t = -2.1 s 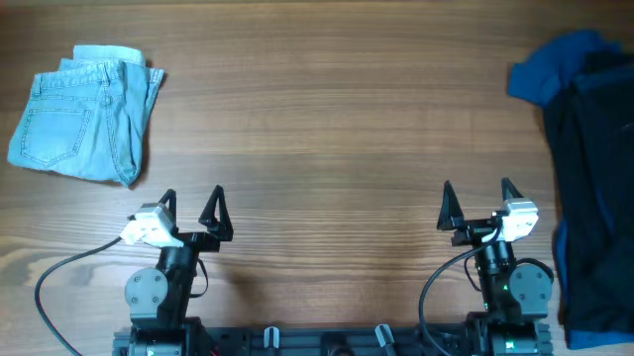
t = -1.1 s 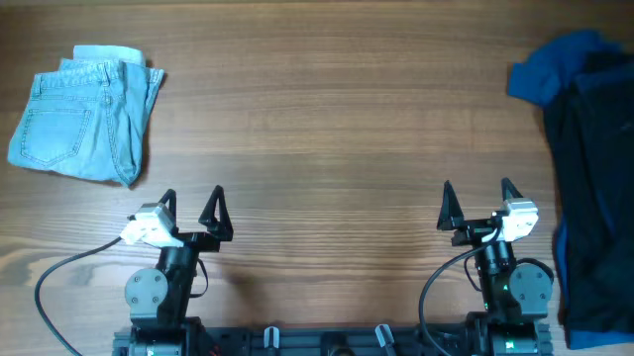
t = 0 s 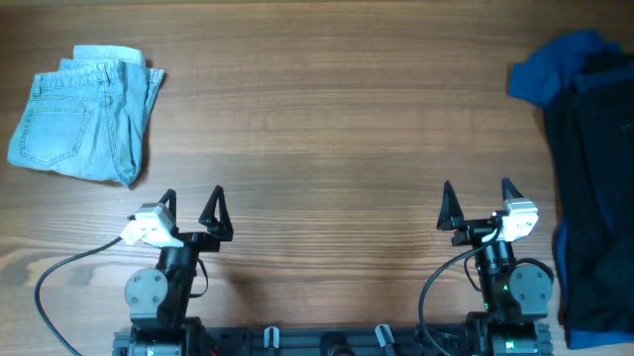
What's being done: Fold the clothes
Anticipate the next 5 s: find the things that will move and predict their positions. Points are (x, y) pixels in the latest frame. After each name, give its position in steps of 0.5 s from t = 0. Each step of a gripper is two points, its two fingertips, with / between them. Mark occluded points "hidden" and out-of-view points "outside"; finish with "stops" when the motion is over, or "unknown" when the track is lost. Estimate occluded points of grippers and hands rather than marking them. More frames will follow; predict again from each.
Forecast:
robot's left gripper: (172, 190)/(216, 186) (172, 190)/(216, 186) (172, 190)/(216, 186) (172, 190)/(216, 186) (172, 190)/(216, 186) (166, 186)/(210, 182) (139, 184)/(186, 173) (145, 109)/(197, 89) (164, 121)/(211, 103) stops
robot's right gripper: (448, 183)/(501, 179) (448, 183)/(501, 179) (448, 183)/(501, 179) (448, 183)/(501, 179) (448, 183)/(501, 179) (456, 177)/(511, 174) (496, 89)/(560, 95) (566, 64)/(617, 74) (566, 91)/(601, 96) (569, 99)/(599, 103) (578, 102)/(598, 104)

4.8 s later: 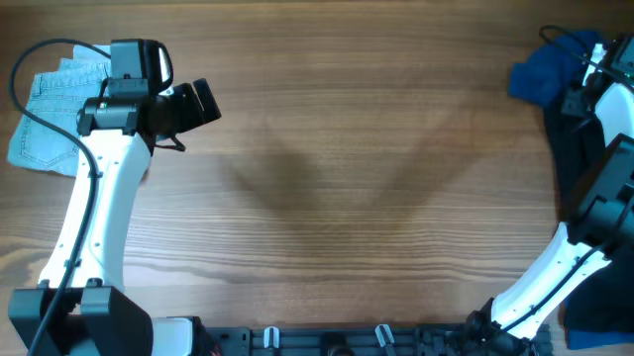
black shorts: (604, 193) (604, 193) (604, 193) (569, 183) (482, 158) (395, 133) (343, 118) stops
robot's left gripper: (164, 121)/(211, 103) (164, 121)/(211, 103) (164, 121)/(211, 103) (164, 121)/(211, 103) (164, 121)/(211, 103) (164, 121)/(211, 103) (164, 121)/(211, 103) (186, 61)/(230, 46) (131, 126)/(155, 86) (146, 142)/(180, 106) (144, 144)/(180, 109)
robot's right gripper: (582, 103)/(593, 104) (589, 94)/(608, 96) (597, 94)/(612, 97) (616, 84)/(616, 84) (464, 1)/(464, 1) (241, 83)/(246, 81) (357, 86)/(382, 80) (426, 81)/(444, 80) (290, 45)/(312, 28) (278, 70)/(308, 50) (276, 78)/(303, 57)

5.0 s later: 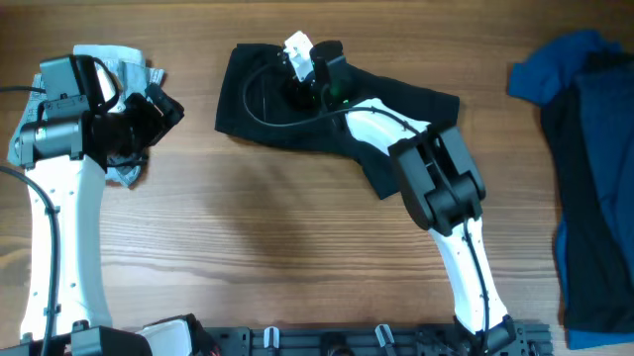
black shorts: (343, 118) (343, 118) (343, 121) (334, 139) (328, 151) (328, 151) (329, 150) (331, 149) (331, 148) (334, 145) (345, 137)
robot's left gripper: (144, 144)/(180, 109) (144, 144)/(179, 109) (139, 129)/(175, 94) (137, 121)/(172, 86) (207, 75)/(217, 70) (266, 84)/(266, 84) (266, 101)/(266, 101) (256, 89)/(267, 87) (231, 106)/(258, 100) (220, 118)/(240, 113) (208, 120)/(239, 110)
robot's right gripper: (276, 78)/(303, 57) (287, 72)/(293, 67) (295, 90)/(295, 90) (263, 225)/(282, 204) (393, 106)/(406, 104) (420, 131)/(421, 131) (430, 91)/(431, 91) (480, 54)/(496, 56) (455, 90)/(467, 95) (451, 67)/(452, 67) (448, 25)/(487, 24)

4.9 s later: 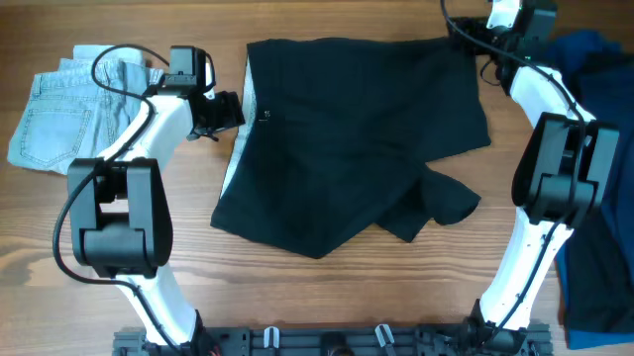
robot's left gripper: (207, 124)/(239, 115) (242, 105)/(260, 102) (246, 123)/(272, 118) (220, 92)/(263, 89) (220, 92)/(263, 89) (247, 115)/(263, 114) (261, 128)/(265, 127) (239, 120)/(239, 120) (230, 117)/(230, 117) stops
robot's right gripper: (449, 21)/(488, 17) (447, 76)/(486, 83) (449, 99)/(489, 108) (495, 83)/(552, 94) (483, 94)/(535, 108) (443, 136)/(485, 147) (443, 136)/(486, 147) (443, 136)/(486, 148) (461, 160)/(480, 169) (440, 174)/(471, 204) (457, 179)/(475, 207)

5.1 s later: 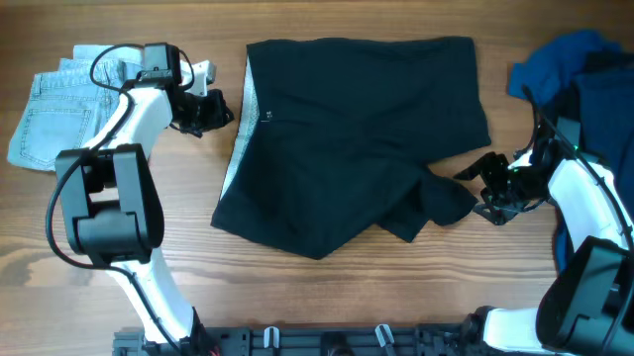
robot's left gripper: (228, 118)/(232, 117) (228, 118)/(232, 117) (228, 118)/(233, 116) (226, 117)/(234, 115) (226, 117)/(234, 114) (226, 117)/(234, 114) (226, 114)/(234, 112) (225, 114)/(235, 111) (225, 112)/(235, 110) (221, 97)/(231, 95) (220, 96)/(232, 94)
robot's right gripper: (458, 178)/(474, 207) (462, 188)/(472, 207) (492, 164)/(492, 165) (483, 177)/(500, 200) (473, 179)/(479, 195) (476, 175)/(476, 175) (491, 156)/(494, 158) (468, 172)/(475, 189) (494, 143)/(494, 143) (466, 147)/(466, 147) (415, 194)/(425, 197)

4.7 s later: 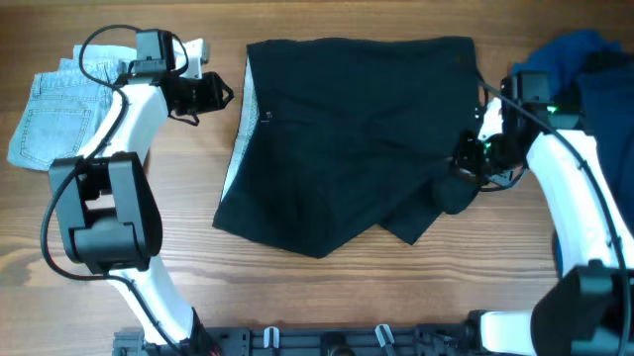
black shorts: (347, 137) (349, 139) (352, 140) (355, 141) (371, 143) stops
robot's left gripper: (220, 96)/(231, 94) (220, 96)/(232, 94) (220, 97)/(232, 94) (220, 97)/(232, 94) (221, 94)/(233, 92) (242, 121)/(263, 115) (269, 139)/(269, 139) (254, 143)/(271, 140) (263, 144)/(276, 142) (258, 144)/(258, 144) (252, 147)/(270, 142)
robot's right gripper: (451, 172)/(451, 172) (422, 209)/(423, 209) (396, 230)/(425, 244) (446, 241)/(446, 242) (478, 212)/(499, 226) (486, 128)/(493, 131) (475, 137)/(476, 137) stops

